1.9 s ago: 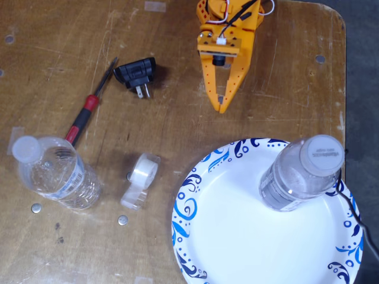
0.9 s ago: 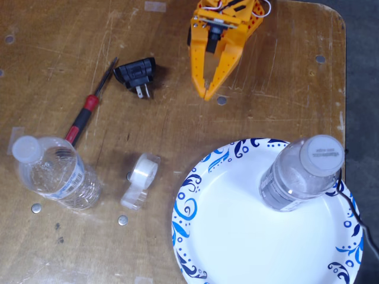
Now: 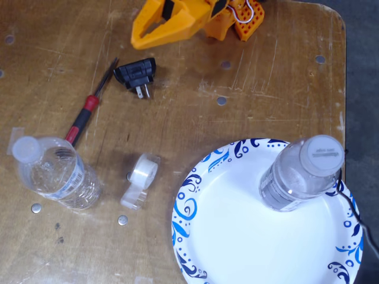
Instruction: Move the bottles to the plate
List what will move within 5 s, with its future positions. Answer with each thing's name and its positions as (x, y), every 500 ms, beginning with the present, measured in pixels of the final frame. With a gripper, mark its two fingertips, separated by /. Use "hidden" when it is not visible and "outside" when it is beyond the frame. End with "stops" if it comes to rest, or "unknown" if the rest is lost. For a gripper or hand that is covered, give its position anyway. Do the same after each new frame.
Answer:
gripper: (131, 43)/(131, 43) (124, 38)/(114, 33) (64, 107)/(43, 94) (37, 151)/(17, 135) (50, 178)/(24, 161) (39, 173)/(14, 155) (28, 168)/(19, 161) (12, 160)/(2, 152) outside (26, 175)/(3, 159) (37, 182)/(15, 165)

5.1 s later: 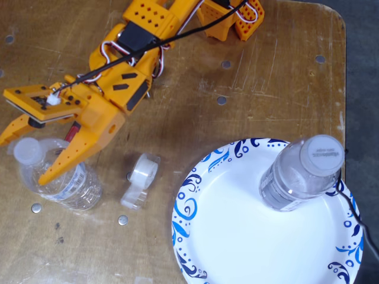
clear water bottle with blue label: (61, 176) (60, 176) (55, 176) (76, 188) (237, 216) (225, 214) (221, 204) (224, 205) (226, 204) (226, 204) (230, 204)
gripper: (37, 182)/(16, 165) (20, 168)/(13, 161) (12, 165)/(5, 158) (35, 159)/(24, 155) (239, 212)/(220, 212) (236, 241)/(220, 239) (235, 217)/(220, 216) (236, 212)/(222, 212) (237, 210)/(223, 210) (237, 210)/(220, 210) (251, 210)/(202, 212)

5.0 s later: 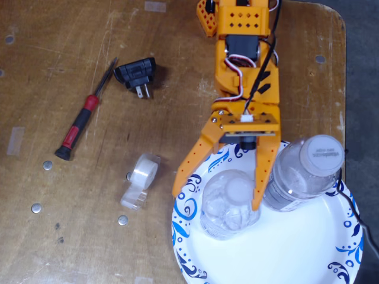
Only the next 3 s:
gripper: (251, 210)/(202, 212) (260, 169)/(206, 179) (259, 113)/(259, 114) (235, 84)/(235, 84) (222, 95)/(222, 95) (219, 105)/(219, 105) (217, 107)/(217, 107)

